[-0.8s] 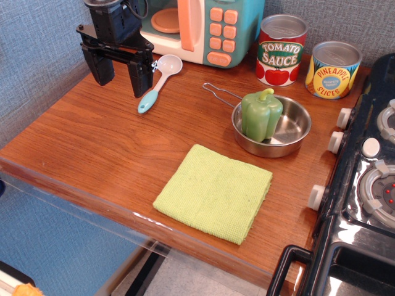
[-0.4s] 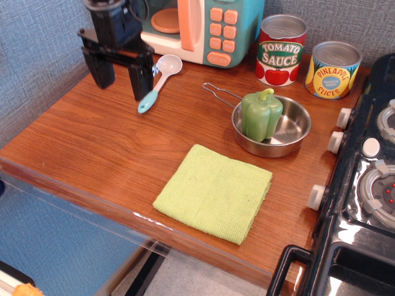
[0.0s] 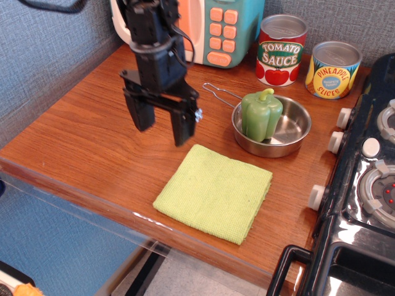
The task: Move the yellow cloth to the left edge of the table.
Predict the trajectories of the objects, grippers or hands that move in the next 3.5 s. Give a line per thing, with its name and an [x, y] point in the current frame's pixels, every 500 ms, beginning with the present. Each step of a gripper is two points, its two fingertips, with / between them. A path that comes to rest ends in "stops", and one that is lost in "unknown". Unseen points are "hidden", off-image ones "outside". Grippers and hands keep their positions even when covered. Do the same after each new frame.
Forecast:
yellow cloth: [214, 194] [214, 194] [214, 194] [214, 193] [166, 164] [96, 140] [64, 137] [56, 137]
black robot gripper: [144, 129]/[181, 144] [171, 157]/[211, 175] [188, 182]/[228, 202] [188, 183]/[226, 204] [142, 154]/[174, 173] [73, 131]/[102, 147] [43, 125]/[70, 138] [29, 88]/[59, 101]

